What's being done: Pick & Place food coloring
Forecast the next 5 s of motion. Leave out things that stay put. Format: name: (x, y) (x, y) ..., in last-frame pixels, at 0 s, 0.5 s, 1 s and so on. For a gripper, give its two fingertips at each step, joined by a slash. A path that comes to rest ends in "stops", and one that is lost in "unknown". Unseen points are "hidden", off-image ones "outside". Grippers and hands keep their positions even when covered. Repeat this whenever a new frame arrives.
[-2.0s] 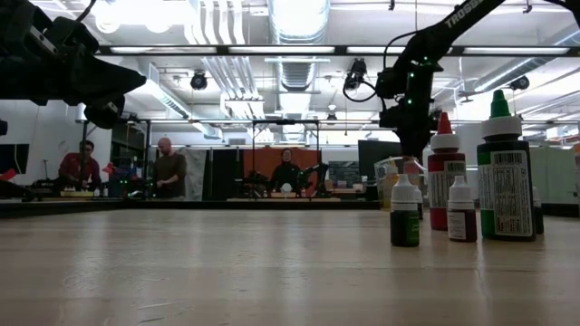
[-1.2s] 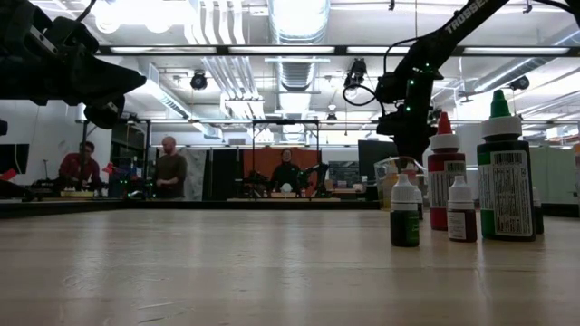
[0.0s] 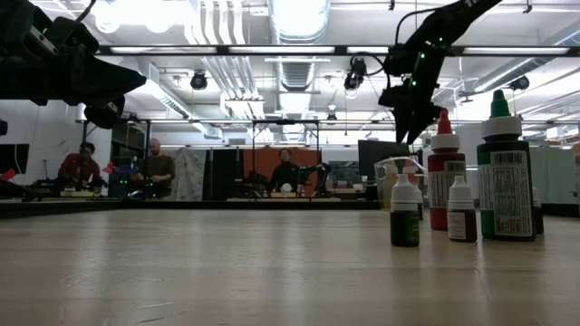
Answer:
right gripper: (399, 145)/(410, 144) (394, 139)/(402, 141) (388, 115)/(394, 117) (390, 76)/(395, 78) outside outside outside outside outside (573, 43)/(578, 26) (566, 64)/(578, 46)

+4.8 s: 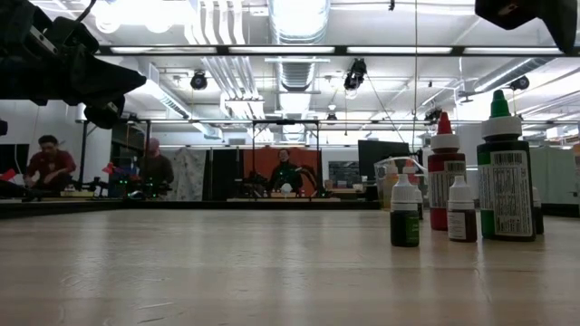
yellow food coloring bottle: (578, 174) (578, 174) (578, 174) (578, 174) (578, 172) (578, 145) (570, 62) (526, 77) (483, 92) (447, 107) (439, 120)
right gripper: (568, 56)/(578, 38) (565, 81)/(578, 64) (570, 119)/(578, 106) (567, 137)/(578, 128) (572, 139)/(578, 131) (572, 116)/(578, 103) (554, 45)/(571, 14) (516, 60)/(529, 39) (477, 76)/(486, 65) (445, 91)/(450, 89) (436, 105)/(445, 103)

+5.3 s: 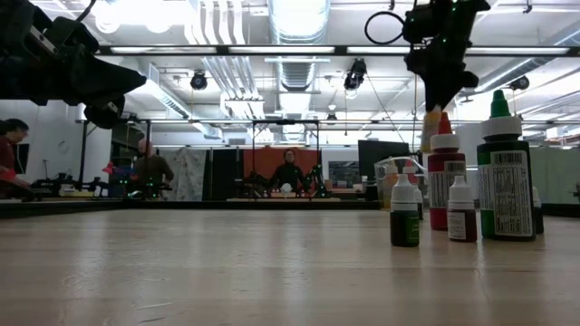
yellow food coloring bottle: (432, 127) (426, 134) (429, 146) (431, 157) (432, 167) (431, 172) (429, 175) stops
right gripper: (429, 112)/(440, 110) (422, 119)/(435, 118) (425, 131)/(439, 130) (429, 140)/(443, 140) (428, 152)/(443, 152) (426, 160)/(441, 160) (424, 163)/(439, 163) (422, 167)/(438, 167) (420, 166)/(442, 167) (420, 157)/(442, 158) (420, 138)/(439, 141)

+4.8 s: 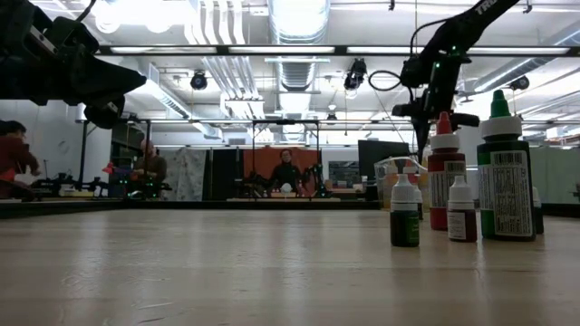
right gripper: (420, 153)/(442, 154) (421, 122)/(435, 126) (428, 112)/(436, 118) outside outside outside outside (424, 50)/(460, 18) (421, 91)/(461, 68) (428, 125)/(470, 109) (427, 148)/(470, 137)

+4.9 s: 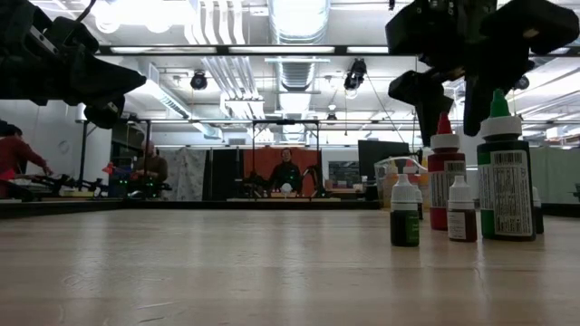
large red food coloring bottle: (447, 177) (447, 177) (446, 177) (436, 157) (416, 72) (405, 69) (407, 89) (419, 105) (433, 117) (448, 127) (459, 130)
right gripper: (427, 147)/(470, 136) (428, 153)/(466, 146) (432, 152)/(458, 149) (423, 132)/(446, 128) (405, 51)/(424, 43) (399, 48)/(410, 45) (404, 72)/(409, 71) (415, 90)/(422, 88) (428, 102)/(437, 101) (441, 113)/(451, 110) (453, 116)/(463, 113)

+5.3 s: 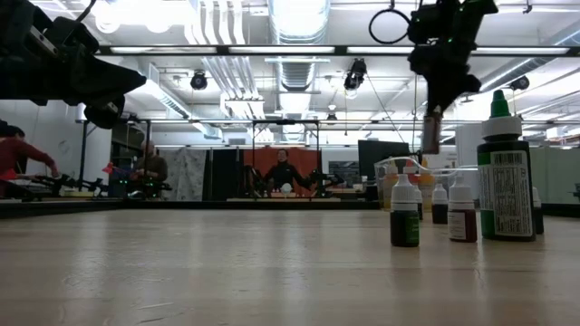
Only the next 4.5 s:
large red food coloring bottle: (431, 131) (398, 129) (388, 132) (412, 135) (428, 138) (440, 141) (439, 145) (439, 148) (443, 152) (445, 161)
right gripper: (428, 116)/(440, 114) (397, 115)/(409, 113) (386, 120)/(397, 120) (408, 121)/(420, 120) (421, 125)/(433, 124) (432, 128)/(445, 127) (433, 131)/(445, 130) (433, 134)/(445, 133) (437, 137)/(448, 136) (439, 146)/(449, 143)

